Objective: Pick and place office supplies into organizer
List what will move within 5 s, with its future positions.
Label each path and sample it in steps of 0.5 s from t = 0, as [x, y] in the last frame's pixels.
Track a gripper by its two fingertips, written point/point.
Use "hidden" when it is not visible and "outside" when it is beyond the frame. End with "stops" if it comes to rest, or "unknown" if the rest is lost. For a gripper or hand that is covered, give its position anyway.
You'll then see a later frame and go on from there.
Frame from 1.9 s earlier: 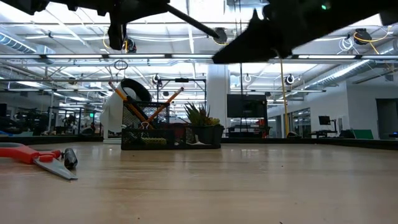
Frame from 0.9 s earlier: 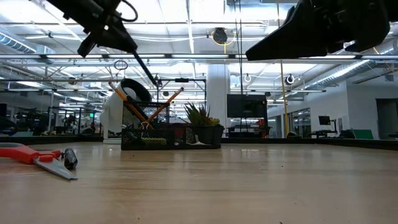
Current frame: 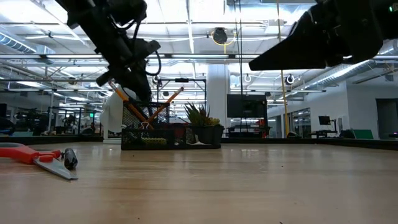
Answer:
black pen: [151, 114] [153, 122] stops
robot's left gripper: [148, 94]/[150, 93] [149, 96]/[158, 90] [148, 73]/[158, 61] [144, 50]/[150, 31] [112, 35]/[99, 5] [52, 79]/[13, 60] [20, 134]/outside [19, 153]/outside [25, 155]/outside [20, 157]/outside [16, 158]/[13, 158]
robot's right gripper: [250, 66]/[251, 66] [255, 65]/[255, 66] [255, 65]/[255, 66] [253, 62]/[254, 64] [247, 68]/[247, 71] [261, 91]/[258, 92] [261, 91]/[258, 92] [260, 91]/[257, 92] [260, 91]/[257, 92] stops

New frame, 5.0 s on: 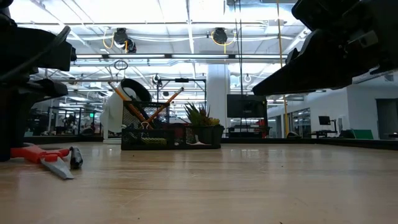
red-handled scissors: [39, 157] [49, 151] [109, 65] [143, 48] [157, 53] [173, 49] [172, 48] [174, 63] [176, 91] [170, 81] [163, 62]
black marker pen: [76, 158] [78, 157] [92, 157] stops
robot's left gripper: [16, 158]/[13, 158] [22, 150]/[20, 150] [80, 86]/[78, 86] [116, 68]/[115, 68] [129, 71]/[129, 71] [143, 66]/[142, 66] [142, 66]/[142, 66] [143, 66]/[141, 65] [138, 42]/[137, 40] [128, 28]/[128, 20] [119, 7]/outside
robot's right gripper: [257, 90]/[255, 92] [228, 64]/[228, 71] [206, 70]/[207, 79] [199, 42]/[200, 73] [191, 36]/[193, 69] [180, 44]/[181, 78] [151, 41]/[153, 70] [152, 55]/[152, 58] [156, 77]/[156, 80] [153, 52]/[154, 55] [162, 25]/[163, 26]

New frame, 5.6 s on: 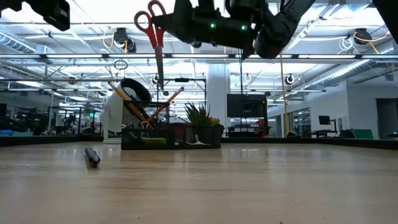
red-handled scissors: [155, 39] [149, 62] [142, 91] [137, 106] stops
black marker pen: [92, 157] [92, 157] [92, 157] [92, 157] [92, 157] [92, 157] [92, 157] [92, 157] [92, 157] [96, 157] [76, 155]
robot's left gripper: outside outside outside outside [73, 3]/outside [77, 23]/outside [81, 26]/[58, 2] [81, 29]/[58, 5] [80, 34]/[57, 11] stops
robot's right gripper: [153, 19]/[154, 20] [151, 36]/[152, 37] [146, 61]/[148, 62] [135, 50]/[142, 52] outside/[113, 6] [115, 25]/[133, 34] [138, 53]/[155, 62] [86, 98]/[110, 102] [81, 146]/[106, 145] [103, 174]/[123, 170] [102, 171]/[105, 170]

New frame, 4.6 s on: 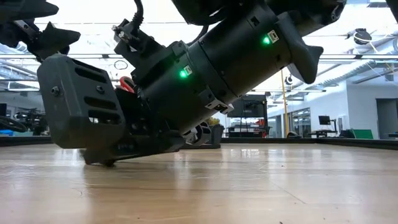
black marker pen: [97, 157] [70, 154] [102, 97] [134, 39] [124, 34] [114, 28] [114, 30] [124, 40] [137, 51] [147, 55] [150, 79]
robot's left gripper: [79, 35]/[57, 11] [79, 32]/[57, 7] [85, 23]/outside [93, 13]/outside [101, 32]/[96, 7] [106, 40]/[102, 15] [105, 29]/[103, 22] [108, 28]/[108, 23] [129, 41]/[129, 39] [143, 45]/[144, 44] [141, 65]/[142, 64]
robot's right gripper: [107, 175]/[123, 171] [100, 162]/[105, 161] [126, 114]/[129, 113] [150, 40]/[153, 39] [138, 26]/[140, 26] [126, 29]/[129, 29] [127, 30]/[131, 31] [161, 31]/[168, 28] [195, 26]/[202, 21] [215, 38]/[220, 32] [215, 36]/[221, 31]

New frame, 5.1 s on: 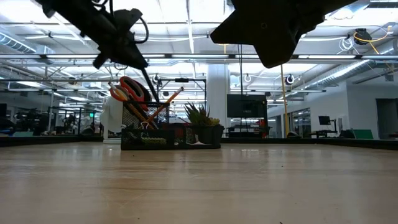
black marker pen: [150, 85] [154, 102] [157, 112] stops
robot's left gripper: [145, 67]/[146, 66] [153, 91]/[157, 89] [150, 39]/[150, 33] [98, 13]/[90, 6] [91, 31]/[85, 26] [102, 56]/[97, 52] [106, 68]/[102, 65] [92, 64]/[87, 61] [90, 74]/[86, 71] [94, 89]/[91, 87] [94, 90]/[91, 88]
robot's right gripper: [215, 36]/[221, 32] [214, 37]/[219, 33] [206, 32]/[210, 28] [214, 46]/[211, 52] [284, 33]/[280, 38] [296, 49]/[293, 53] [299, 50]/[296, 53] [307, 56]/[304, 59] [311, 71]/[308, 73] [313, 82]/[310, 83] [313, 82]/[310, 83]

